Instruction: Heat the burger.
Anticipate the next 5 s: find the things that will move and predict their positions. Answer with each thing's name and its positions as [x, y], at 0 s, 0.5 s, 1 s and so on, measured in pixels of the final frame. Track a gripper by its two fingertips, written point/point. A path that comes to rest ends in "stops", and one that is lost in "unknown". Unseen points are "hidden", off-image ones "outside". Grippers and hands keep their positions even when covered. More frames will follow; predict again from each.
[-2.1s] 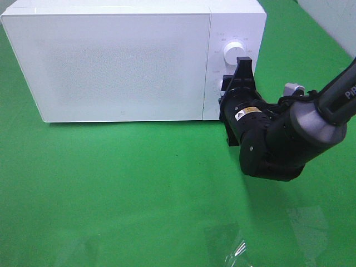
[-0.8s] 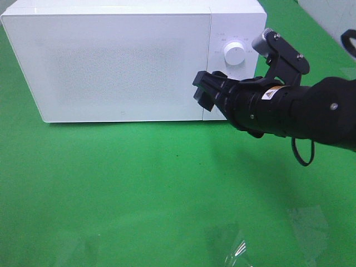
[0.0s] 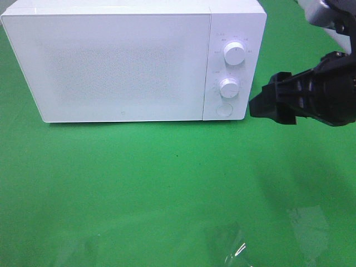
black robot gripper: [257, 100]/[250, 109] [307, 128]/[308, 142] outside outside outside outside outside outside [344, 71]/[347, 86] [309, 77]/[308, 96] [255, 103]/[248, 124]

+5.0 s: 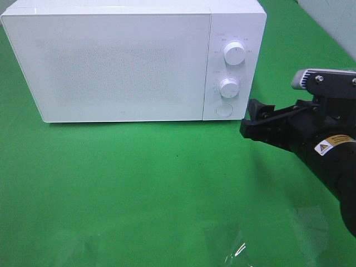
white microwave door: [113, 67] [113, 67] [113, 67] [113, 67] [113, 67] [113, 67] [113, 67] [113, 67] [113, 67] [112, 72] [99, 89]
black robot gripper: [251, 105]/[244, 126] [244, 97]/[241, 112] [244, 109]/[244, 117] [240, 115]/[240, 120] [230, 112]/[230, 116] [225, 110]/[225, 114] [223, 109]/[223, 113] stops

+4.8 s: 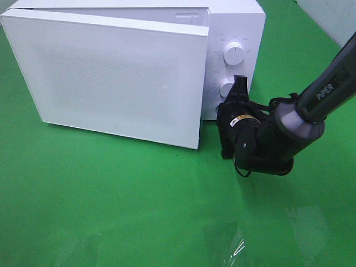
white microwave door: [110, 78] [87, 101] [68, 120] stops
black robot gripper: [222, 107]/[222, 111] [222, 107]/[222, 111] [221, 107]/[221, 111] [218, 104]/[219, 109] [211, 108]/[211, 112] [212, 130]/[212, 134] [222, 155]/[221, 161] [234, 161]/[234, 167] [237, 134]/[238, 143] [225, 115]/[224, 137] [207, 111]/[205, 140]

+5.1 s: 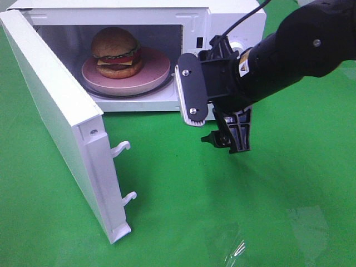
pink plate: [126, 71] [126, 71] [126, 71] [126, 71] [126, 71] [126, 71] [128, 71] [134, 73] [134, 73] [131, 76] [130, 78]
burger: [116, 53] [116, 53] [116, 53] [116, 53] [116, 53] [116, 53] [119, 54] [126, 54] [123, 57] [119, 59] [118, 61]
black robot gripper: [203, 110]/[201, 140] [177, 96]/[176, 121] [154, 78]/[152, 101] [140, 80]/[139, 103] [134, 84]/[133, 106] [130, 87]/[129, 108] [127, 88]/[126, 107] [123, 89]/[122, 101] [124, 92]/[123, 99] [130, 96]/[130, 103] [132, 98]/[132, 105]

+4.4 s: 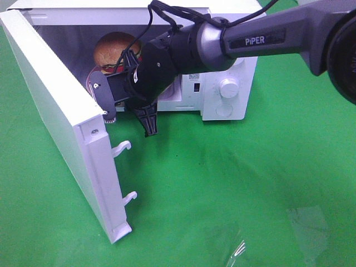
pink plate: [131, 76] [130, 77] [130, 79] [129, 80] [129, 81] [127, 78] [126, 79] [126, 79] [124, 79] [125, 78] [134, 81]
burger: [120, 58] [118, 60] [117, 62] [117, 64] [118, 63] [116, 57] [116, 57] [114, 58] [110, 58] [112, 57] [121, 60]
black robot gripper: [129, 96]/[130, 102] [131, 98]/[132, 105] [134, 100]/[134, 107] [135, 102]/[136, 109] [135, 103]/[135, 109] [138, 99]/[138, 106] [141, 100]/[141, 107] [143, 100]/[143, 107] [143, 97]/[144, 105] [149, 93]/[149, 101] [160, 97]/[160, 105]

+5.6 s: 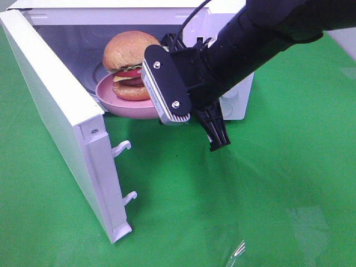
pink plate: [148, 89] [179, 102] [230, 122] [273, 142] [303, 150] [325, 150] [347, 151] [355, 172] [355, 203] [355, 200] [355, 199]
burger: [135, 66] [165, 75] [207, 90] [250, 108] [289, 115] [317, 120] [345, 126] hidden hidden hidden hidden
black robot gripper: [175, 107]/[174, 116] [194, 129]/[190, 141] [229, 157]/[233, 174] [266, 182]/[270, 199] [292, 181]/[291, 198] [306, 178]/[304, 193] [321, 174]/[318, 188] [329, 182]/[325, 195] [331, 194]/[327, 207] [326, 184]/[316, 197] [318, 191]/[305, 208]

